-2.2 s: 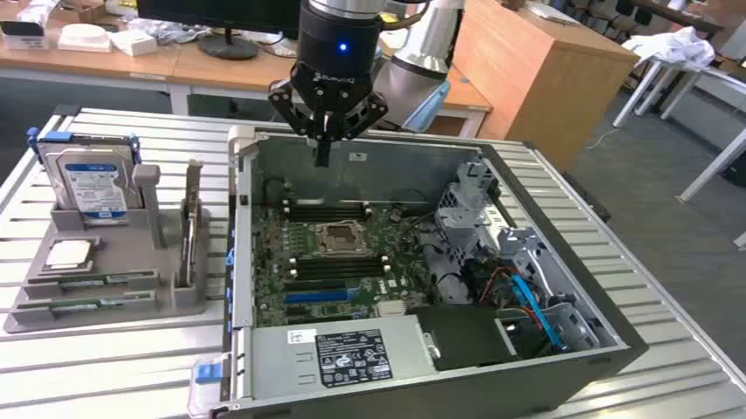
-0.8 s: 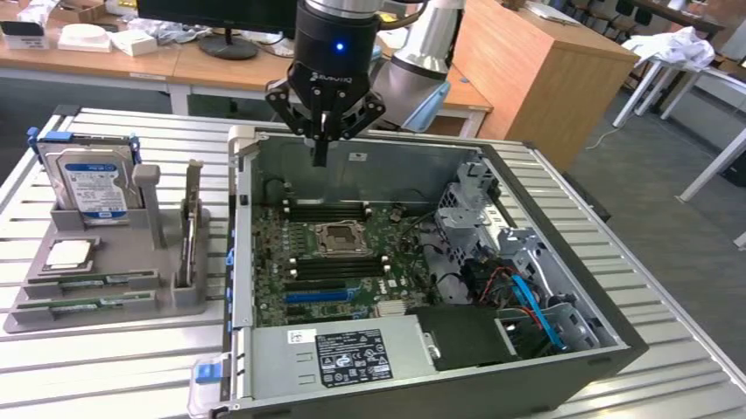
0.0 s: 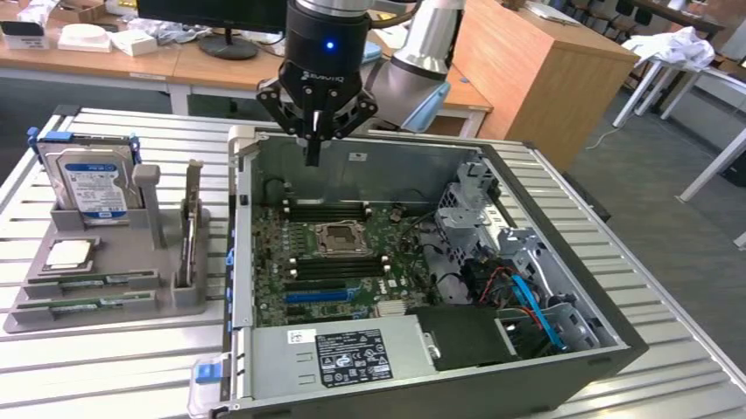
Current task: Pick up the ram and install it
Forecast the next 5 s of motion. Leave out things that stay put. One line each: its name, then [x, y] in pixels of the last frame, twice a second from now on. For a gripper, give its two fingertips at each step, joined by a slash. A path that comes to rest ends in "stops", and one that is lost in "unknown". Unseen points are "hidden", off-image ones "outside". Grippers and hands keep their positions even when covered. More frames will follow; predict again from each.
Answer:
gripper: [308, 161]/[308, 161] [304, 161]/[304, 161] [302, 161]/[301, 161] [299, 161]/[299, 161] [297, 161]/[297, 161] [295, 161]/[295, 161] [293, 161]/[293, 161] [291, 161]/[291, 161] [288, 161]/[288, 161] stops

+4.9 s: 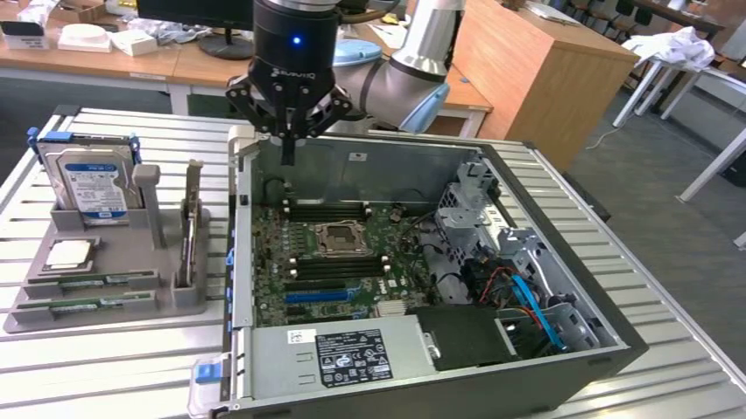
gripper: [285, 160]/[284, 160] [283, 160]/[282, 160] [281, 160]/[281, 160] [279, 160]/[279, 160] [277, 160]/[277, 160] [274, 160]/[274, 160] [272, 160]/[272, 160] [269, 160]/[269, 160] [264, 160]/[264, 160] [258, 159]/[258, 159] [253, 159]/[253, 159]

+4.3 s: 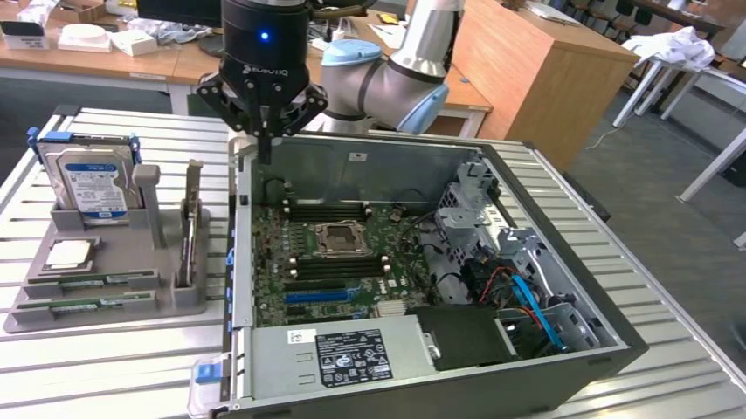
gripper: [261, 159]/[261, 159] [255, 159]/[255, 159] [250, 159]/[250, 159] [245, 159]/[245, 159] [240, 158]/[240, 158] [236, 158]/[235, 158] [231, 158]/[231, 158] [226, 158]/[226, 158] [221, 158]/[221, 158] [216, 157]/[216, 157] [212, 157]/[212, 157]

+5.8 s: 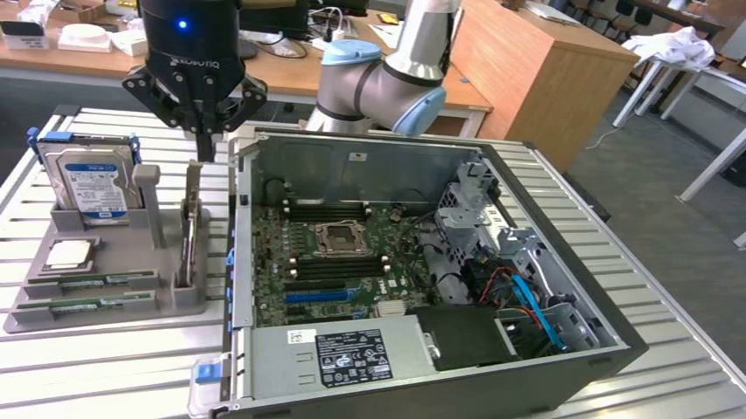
gripper: [205, 157]/[205, 157] [200, 157]/[200, 157] [196, 157]/[196, 157] [192, 156]/[192, 156] [187, 156]/[187, 156] [184, 156]/[183, 156] [180, 156]/[179, 156] [176, 156]/[176, 156] [172, 156]/[172, 156] [169, 155]/[168, 155] [165, 155]/[165, 155]

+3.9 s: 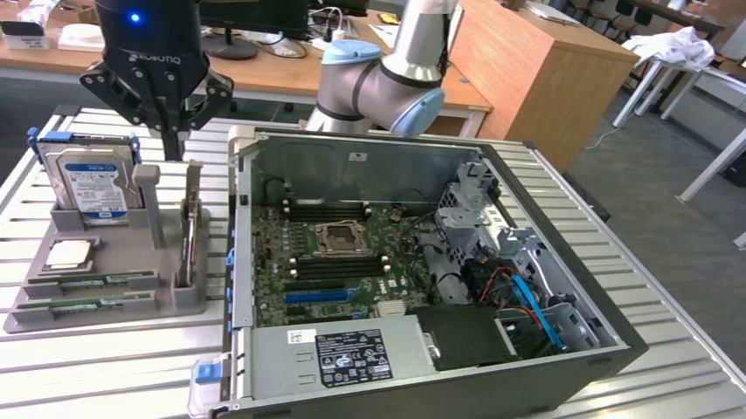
gripper: [173, 156]/[173, 156] [169, 155]/[169, 155] [166, 155]/[165, 155] [162, 155]/[162, 155] [158, 155]/[158, 155] [155, 155]/[154, 155] [151, 155]/[151, 155] [148, 155]/[148, 155] [146, 155]/[146, 155] stops

